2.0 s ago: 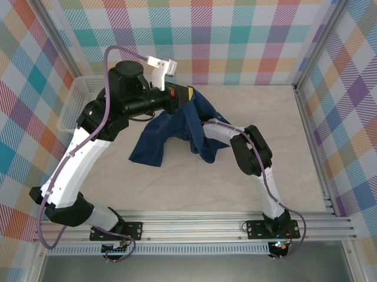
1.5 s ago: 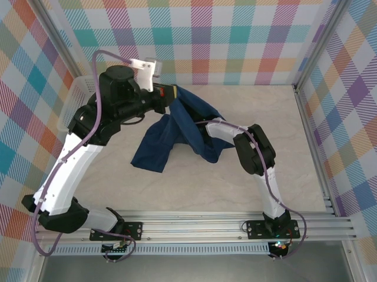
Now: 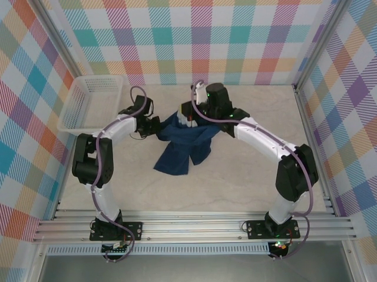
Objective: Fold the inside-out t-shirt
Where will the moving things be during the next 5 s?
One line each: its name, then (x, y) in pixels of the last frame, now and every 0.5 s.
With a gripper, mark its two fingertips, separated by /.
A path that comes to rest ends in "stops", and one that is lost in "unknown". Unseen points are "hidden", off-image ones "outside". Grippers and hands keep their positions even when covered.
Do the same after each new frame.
navy blue t-shirt: (186, 141) (190, 118) (193, 119) (195, 124) (198, 130) (201, 140) (204, 151) (206, 156) (210, 148) (217, 148) (221, 151)
robot's left gripper: (156, 130)/(157, 130) (161, 135)/(161, 135) (144, 140)/(158, 135) (173, 114)/(183, 112) (163, 111)/(163, 111) (150, 151)/(158, 147) (198, 139)/(208, 142) (213, 135)/(213, 135) (192, 110)/(192, 110) (179, 100)/(179, 100) (193, 163)/(203, 167)
robot's right gripper: (181, 107)/(181, 107) (184, 76)/(184, 76) (192, 82)/(192, 82) (192, 98)/(192, 98) (219, 92)/(219, 92) (222, 125)/(223, 125) (223, 137)/(223, 137) (224, 138)/(224, 138) (233, 120)/(233, 120) (230, 115)/(230, 115) (227, 120)/(227, 120)

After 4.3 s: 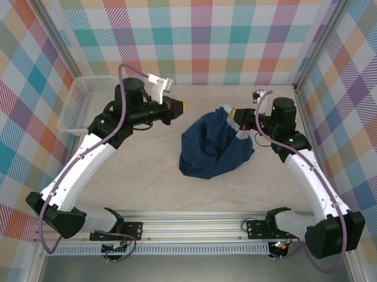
navy blue t-shirt: (216, 146) (220, 150) (222, 151) (222, 152) (218, 137) (220, 122) (242, 110) (230, 125) (217, 139) (209, 147) (209, 149)
robot's left gripper: (185, 104)/(185, 104) (182, 149)/(190, 151) (200, 156)/(212, 161) (204, 147)/(209, 149) (181, 121)/(182, 121) (191, 86)/(191, 86) (167, 100)/(167, 100) (147, 156)/(159, 153) (178, 151)/(184, 151) (172, 130)/(172, 130) (159, 147)/(159, 147)
robot's right gripper: (233, 111)/(233, 111) (228, 119)/(228, 119) (227, 120)/(227, 120) (227, 120)/(227, 120) (228, 119)/(228, 119) (253, 78)/(254, 78) (225, 66)/(229, 64) (202, 150)/(212, 146) (200, 149)/(206, 147) (222, 125)/(222, 125) (237, 142)/(237, 142)

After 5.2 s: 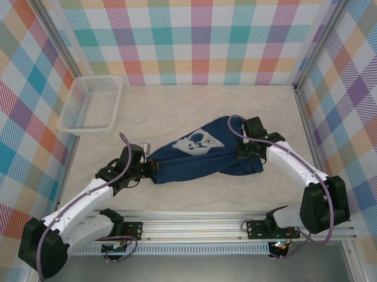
robot's left gripper: (155, 165)/(156, 165) (156, 173)/(161, 172) (174, 157)/(188, 165) (201, 157)/(203, 159) (201, 146)/(201, 146) (197, 145)/(197, 145) (198, 139)/(198, 139) (198, 139)/(198, 139) (184, 131)/(184, 131) (171, 144)/(182, 145) (183, 159)/(195, 165)
robot's right gripper: (242, 152)/(242, 152) (223, 157)/(230, 156) (219, 157)/(228, 157) (226, 158)/(235, 159) (211, 166)/(217, 164) (199, 167)/(204, 165) (205, 153)/(212, 151) (201, 149)/(209, 148) (200, 150)/(200, 150) (207, 155)/(207, 155) (211, 158)/(211, 158)

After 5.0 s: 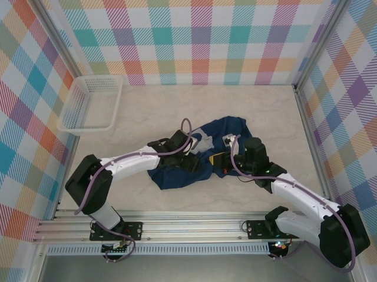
robot's left gripper: (183, 158)/(195, 164) (193, 155)/(194, 156) (198, 145)/(198, 145) (199, 149)/(199, 149) (199, 149)/(199, 149) (199, 149)/(199, 149) (188, 144)/(188, 144) (168, 139)/(179, 140) (194, 161)/(203, 166) (201, 157)/(201, 157) (199, 156)/(199, 156)
robot's right gripper: (211, 158)/(211, 158) (213, 161)/(213, 161) (223, 156)/(223, 156) (220, 158)/(226, 156) (203, 164)/(207, 162) (203, 159)/(207, 158) (207, 157)/(207, 157) (204, 149)/(204, 149) (203, 146)/(203, 146) (207, 143)/(207, 143) (212, 145)/(216, 145)

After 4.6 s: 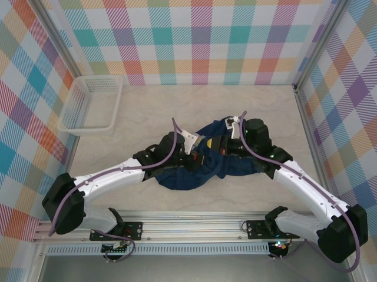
robot's left gripper: (202, 157)/(202, 157) (198, 155)/(198, 155) (197, 155)/(197, 155) (187, 151)/(187, 151) (174, 149)/(180, 151) (185, 148)/(194, 154) (200, 153)/(204, 156) (199, 149)/(200, 149) (198, 151)/(198, 151) (194, 147)/(197, 148) (191, 144)/(200, 148)
robot's right gripper: (208, 143)/(208, 143) (212, 147)/(217, 147) (214, 162)/(222, 161) (215, 151)/(215, 151) (208, 151)/(208, 151) (208, 153)/(208, 153) (209, 155)/(209, 155) (215, 154)/(216, 154) (214, 152)/(214, 152) (211, 153)/(211, 153) (211, 152)/(211, 152)

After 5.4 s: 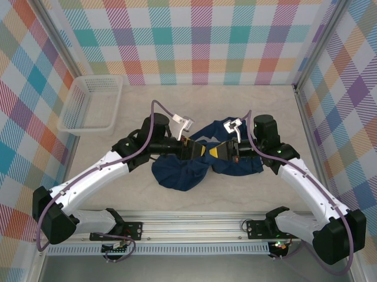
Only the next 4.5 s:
robot's left gripper: (198, 146)/(205, 149) (197, 143)/(205, 148) (207, 145)/(207, 145) (205, 137)/(205, 137) (205, 137)/(205, 137) (181, 127)/(193, 130) (183, 150)/(191, 151) (193, 150)/(195, 150) (184, 141)/(185, 141) (175, 138)/(175, 138)
robot's right gripper: (211, 152)/(211, 152) (211, 151)/(211, 151) (212, 151)/(213, 150) (213, 155)/(218, 148) (202, 152)/(203, 151) (201, 146)/(201, 146) (201, 140)/(201, 140) (202, 140)/(202, 140) (209, 141)/(209, 141) (207, 144)/(207, 144)

